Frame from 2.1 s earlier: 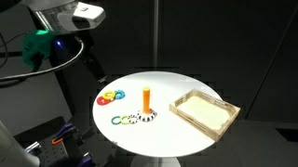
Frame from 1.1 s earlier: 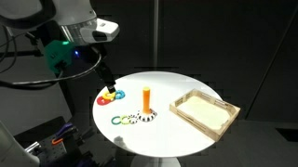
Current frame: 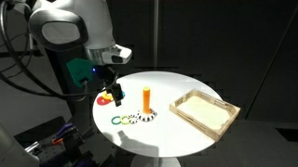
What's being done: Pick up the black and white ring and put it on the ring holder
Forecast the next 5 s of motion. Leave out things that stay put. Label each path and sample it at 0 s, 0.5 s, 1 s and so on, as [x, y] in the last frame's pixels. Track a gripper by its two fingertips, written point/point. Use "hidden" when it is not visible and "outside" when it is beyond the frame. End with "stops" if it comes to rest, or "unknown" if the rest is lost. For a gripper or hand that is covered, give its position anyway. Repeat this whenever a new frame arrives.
gripper: [118, 106]/[110, 94] [117, 109]/[109, 96] [118, 114]/[110, 102] [122, 122]/[115, 110] [132, 124]/[124, 113] [134, 124]/[127, 113] [135, 125]/[129, 114] stops

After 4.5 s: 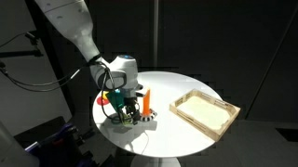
gripper: [135, 124]/[128, 114] [135, 125]/[129, 115] [134, 125]/[128, 115] [133, 124]/[129, 118] [133, 120]/[132, 119] [135, 114]/[134, 113] [137, 114]/[133, 110] [137, 116]/[130, 108] [136, 118]/[129, 110] [138, 117]/[131, 110] [138, 117]/[133, 112]

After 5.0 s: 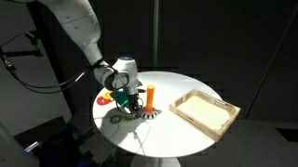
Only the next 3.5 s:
black and white ring: [136, 115] [138, 109] [143, 96] [148, 88] [151, 88] [152, 97] [152, 106] [153, 111]
gripper: [138, 117]/[133, 112] [140, 112]/[135, 107] [145, 99]/[140, 95] [152, 90]/[146, 85] [156, 89]/[149, 85] [157, 92]/[151, 88] [156, 96]/[149, 91] [151, 99]/[143, 92]

